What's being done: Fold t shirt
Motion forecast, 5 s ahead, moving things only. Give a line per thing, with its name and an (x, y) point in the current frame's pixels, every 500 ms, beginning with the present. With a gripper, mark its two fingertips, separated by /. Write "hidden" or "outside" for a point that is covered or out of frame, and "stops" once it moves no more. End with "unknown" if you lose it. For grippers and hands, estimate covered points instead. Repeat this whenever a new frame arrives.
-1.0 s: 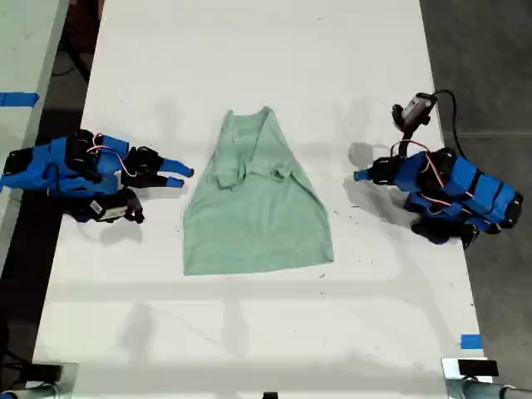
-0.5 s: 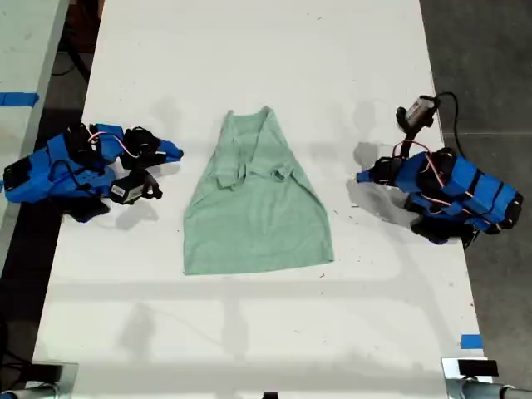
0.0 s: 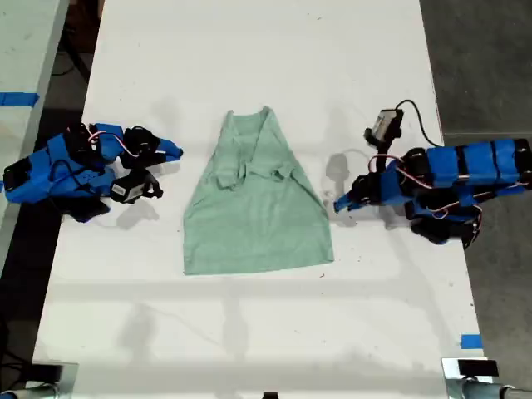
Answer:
mint green t-shirt: (256, 205) (257, 206) (254, 206) (245, 205) stops
robot's left gripper: (182, 158)/(182, 158) (182, 158)/(182, 158) (182, 158)/(182, 158) (181, 158)/(182, 158) (181, 158)/(182, 158) (181, 158)/(182, 158) (183, 160)/(184, 158) (185, 182)/(188, 179) stops
robot's right gripper: (341, 207)/(349, 208) (321, 242)/(334, 242) (314, 236)/(316, 235) (266, 236)/(267, 236) (255, 236)/(269, 229) (308, 204)/(314, 202) (359, 204)/(361, 204) (354, 198)/(355, 198) stops

